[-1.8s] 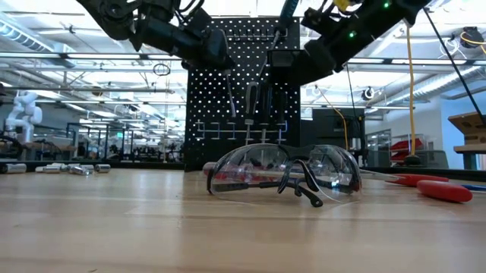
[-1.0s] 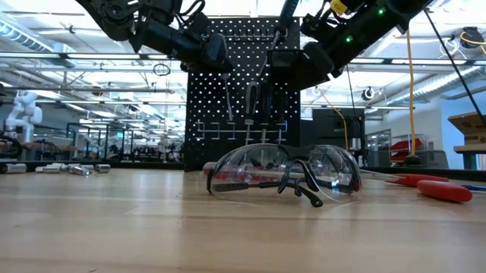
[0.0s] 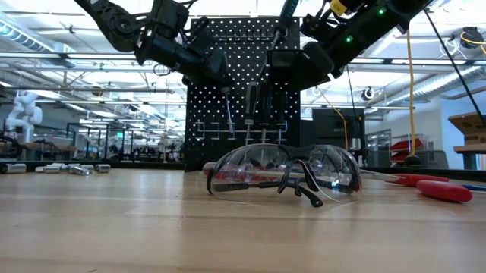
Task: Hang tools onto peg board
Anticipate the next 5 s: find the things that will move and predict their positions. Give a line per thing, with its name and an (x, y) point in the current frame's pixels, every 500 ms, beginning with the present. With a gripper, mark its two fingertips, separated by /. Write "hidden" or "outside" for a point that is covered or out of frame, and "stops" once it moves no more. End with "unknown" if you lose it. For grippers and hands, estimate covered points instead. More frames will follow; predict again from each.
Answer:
gray and black screwdriver: (226, 90) (228, 101) (230, 112) (231, 116) stops
robot's left gripper: (230, 83)/(233, 82) (229, 87)/(232, 86) (236, 108)/(239, 108) (231, 107)/(241, 106) (222, 86)/(231, 84) (220, 88)/(221, 81) (226, 89)/(225, 79) (203, 77)/(205, 68) (199, 73)/(199, 64) (199, 72)/(198, 62) (199, 68)/(195, 57)
robot's right gripper: (288, 92)/(293, 91) (288, 92)/(293, 91) (288, 92)/(293, 91) (288, 92)/(293, 91) (290, 95)/(295, 95) (287, 93)/(292, 96) (271, 108)/(278, 114) (271, 128)/(280, 135) (268, 159)/(279, 163) (266, 171)/(276, 171) (268, 144)/(282, 148)

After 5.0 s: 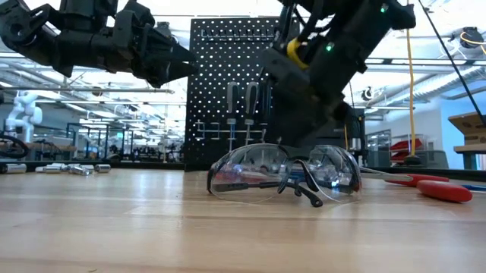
small red and clear screwdriver: (251, 169) (251, 169) (251, 169) (255, 168) (261, 167) (265, 143) (241, 73) (221, 21) (206, 15) (204, 21) (202, 37)
large red and clear screwdriver: (267, 177) (266, 177) (265, 177) (236, 176) (201, 175) (172, 174) stops
robot's left gripper: (199, 68)/(195, 57) (198, 69)/(194, 56) (198, 68)/(194, 55) (198, 68)/(194, 56) (198, 68)/(194, 56) (198, 70)/(194, 58) (199, 61)/(191, 47) (197, 26)/(185, 6) (201, 8)/outside outside (201, 7)/(197, 1)
robot's right gripper: (268, 144)/(282, 148) (265, 172)/(280, 173) (259, 182)/(275, 183) (293, 198)/(307, 195) (284, 194)/(285, 194) (280, 147)/(281, 147) (250, 80)/(250, 80) (219, 21)/(219, 21) (208, 23)/(208, 23) (206, 26)/(207, 26) (206, 22)/(212, 28)

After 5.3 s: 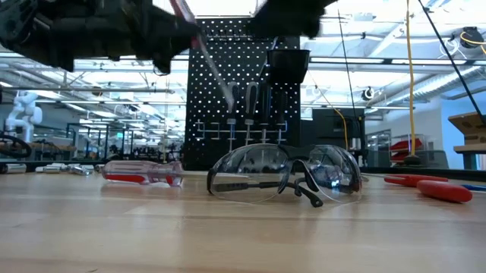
small red and clear screwdriver: (200, 46) (207, 65) (210, 70) (212, 80) (214, 96) (217, 114) (216, 118) (216, 121) (215, 123) (215, 123) hidden
robot's left gripper: (205, 39)/(203, 34) (208, 59)/(211, 58) (212, 57)/(215, 56) (216, 78)/(219, 77) (217, 93)/(220, 93) (220, 109)/(224, 109) (219, 106)/(227, 106) (200, 82)/(206, 80) (206, 37)/(199, 25) (204, 41)/(197, 28) (203, 36)/(194, 23)
robot's right gripper: (248, 34)/(255, 41) (286, 107)/(291, 107) (280, 117)/(285, 116) (271, 113)/(275, 113) (271, 113)/(275, 113) (271, 113)/(275, 113) (271, 113)/(275, 113) (270, 112)/(275, 114) (258, 83)/(258, 94) (221, 138)/(225, 148) (204, 183)/(211, 179)

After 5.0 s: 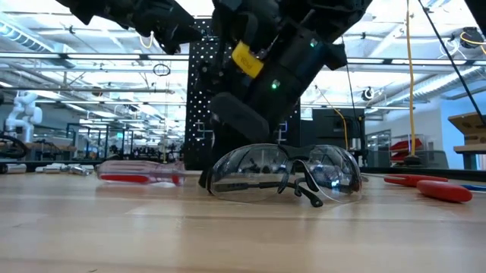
large red and clear screwdriver: (170, 174) (187, 168) (234, 106) (255, 30) (256, 12) (252, 8) (251, 9) (249, 9) (235, 24) (214, 50) (198, 73)
robot's left gripper: (202, 36)/(194, 22) (203, 35)/(194, 22) (199, 27)/(191, 14) (199, 7)/outside outside outside outside outside (250, 31)/(250, 24) (210, 51)/(214, 49) (201, 68)/(205, 67)
robot's right gripper: (205, 185)/(212, 181) (216, 182)/(216, 182) (258, 109)/(259, 108) (264, 40)/(264, 41) (254, 20)/(254, 21) (254, 20)/(254, 22) (254, 23)/(254, 24) (254, 21)/(256, 32) (286, 49)/(287, 58) (282, 122)/(287, 122) (269, 125)/(275, 127)

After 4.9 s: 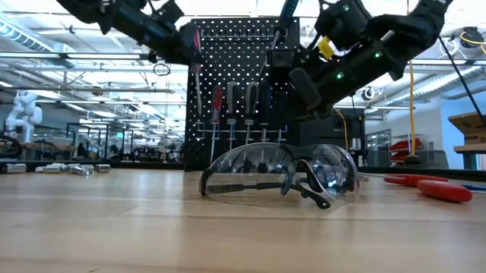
large red and clear screwdriver: (197, 70) (200, 86) (203, 102) (202, 114) (199, 116) stops
robot's left gripper: (200, 64)/(204, 62) (202, 76)/(206, 75) (206, 95)/(211, 94) (206, 113)/(210, 113) (202, 116)/(214, 116) (182, 96)/(193, 94) (169, 62)/(176, 55) (173, 66)/(173, 56) (192, 80)/(194, 70) (218, 91)/(219, 89) (218, 92)/(218, 92)
robot's right gripper: (268, 123)/(274, 125) (273, 132)/(279, 132) (274, 133)/(280, 134) (274, 133)/(280, 133) (272, 130)/(278, 130) (262, 116)/(267, 118) (262, 114)/(267, 116) (258, 106)/(265, 110) (255, 96)/(261, 102) (255, 96)/(261, 102) (251, 120)/(258, 125)

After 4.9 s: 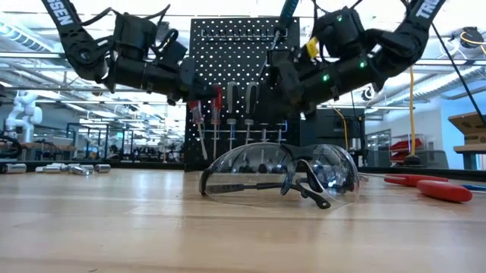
slim silver metal tool: (357, 174) (357, 174) (357, 174) (357, 174) (357, 174) (356, 174) (355, 174) (327, 145) (260, 74) (193, 3) (192, 6)
robot's left gripper: (218, 93)/(219, 93) (211, 92)/(211, 92) (207, 50)/(207, 50) (183, 50)/(182, 50) (188, 12)/(187, 11) (194, 18)/(188, 7) (195, 18)/(187, 7) (195, 22)/(187, 9) outside outside outside
robot's right gripper: (253, 113)/(260, 118) (247, 108)/(253, 113) (251, 123)/(256, 126) (251, 114)/(257, 118) (317, 130)/(327, 134) (336, 146)/(351, 150) (345, 194)/(355, 193) (265, 147)/(266, 147) (196, 35)/(196, 36) outside (185, 13)/(186, 14)

